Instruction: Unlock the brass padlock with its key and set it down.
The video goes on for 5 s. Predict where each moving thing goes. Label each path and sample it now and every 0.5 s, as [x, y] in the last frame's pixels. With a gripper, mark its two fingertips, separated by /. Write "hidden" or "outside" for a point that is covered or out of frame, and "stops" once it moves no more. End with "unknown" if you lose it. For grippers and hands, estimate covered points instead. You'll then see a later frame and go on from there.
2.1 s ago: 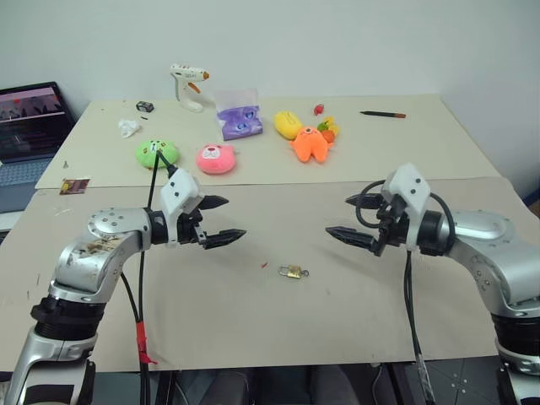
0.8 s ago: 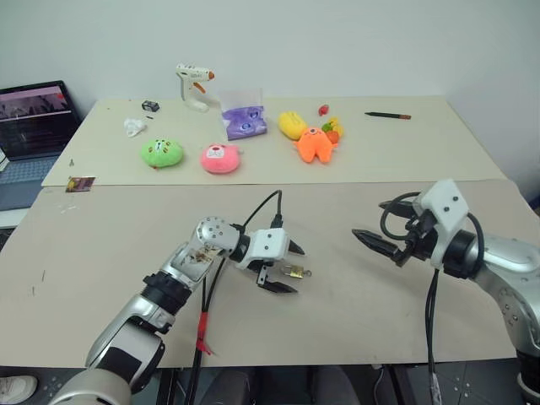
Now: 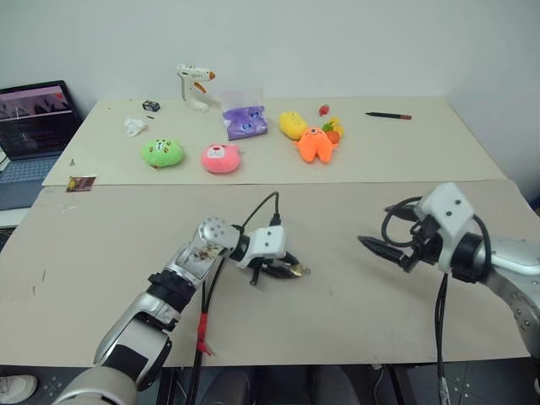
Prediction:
brass padlock with key: [294, 270] [247, 245] [237, 254] [240, 257] [253, 271] [258, 273] [259, 274] [259, 273] [260, 274] [263, 281] [269, 284]
left gripper: [300, 266]/[299, 276] [254, 245]/[254, 250] [244, 253]/[243, 258] [247, 255]/[246, 261] [258, 269]/[256, 274] [263, 271]/[260, 276] [264, 273]/[262, 277] [265, 272]/[262, 277] [265, 272]/[263, 278] [268, 280]/[267, 287] [275, 284]/[274, 289]
right gripper: [384, 209]/[357, 237] [348, 180]/[329, 220] [326, 189]/[311, 228] [300, 219]/[290, 256] [283, 248]/[282, 288] [279, 252]/[279, 281] [276, 258]/[276, 276] [276, 266]/[274, 271] [275, 267]/[274, 273] [277, 267]/[274, 276] [278, 245]/[277, 271]

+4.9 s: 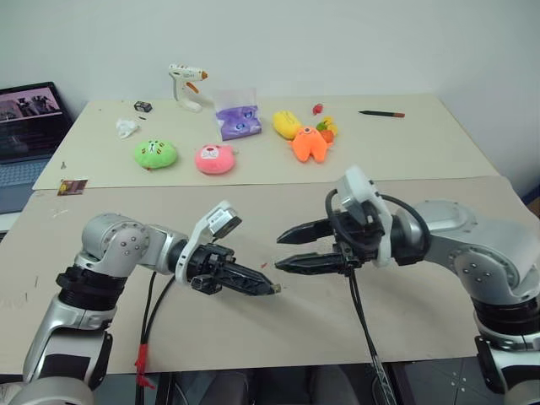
brass padlock with key: [269, 287] [267, 272] [271, 270] [272, 271] [273, 272] [271, 271] [267, 271] [273, 257] [274, 255] [279, 248] [289, 251]
left gripper: [275, 287]/[274, 293] [273, 271]/[271, 275] [277, 269]/[274, 273] [277, 269]/[275, 274] [278, 270]/[276, 275] [277, 269]/[274, 274] [276, 264]/[273, 269] [273, 240]/[278, 246] [277, 247]/[278, 256] [276, 256]/[281, 263] [273, 252]/[273, 256]
right gripper: [276, 241]/[274, 265] [285, 262]/[286, 297] [281, 258]/[282, 293] [277, 251]/[278, 287] [273, 256]/[273, 293] [271, 267]/[269, 279] [273, 265]/[269, 278] [280, 251]/[276, 265] [282, 248]/[278, 263] [287, 242]/[283, 256] [295, 245]/[291, 257]

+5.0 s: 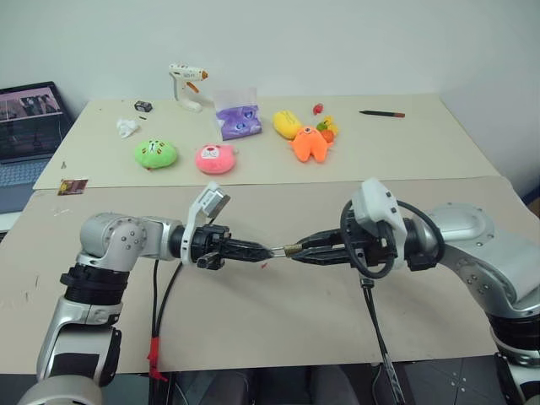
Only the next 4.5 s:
brass padlock with key: [289, 251] [292, 255] [291, 253] [291, 250] [286, 248] [286, 237] [288, 226] [325, 216] [283, 254] [278, 262]
left gripper: [273, 252]/[273, 256] [275, 255]/[274, 258] [277, 253]/[276, 256] [281, 249]/[280, 252] [283, 249]/[282, 251] [285, 249]/[284, 251] [285, 248]/[284, 251] [255, 259]/[255, 262] [235, 256]/[237, 288] [248, 249]/[254, 289]
right gripper: [295, 245]/[291, 257] [300, 248]/[295, 262] [299, 247]/[294, 260] [298, 243]/[293, 256] [293, 241]/[288, 254] [293, 230]/[287, 245] [296, 217]/[289, 231] [332, 209]/[326, 221] [290, 246]/[284, 256] [286, 254]/[279, 264]

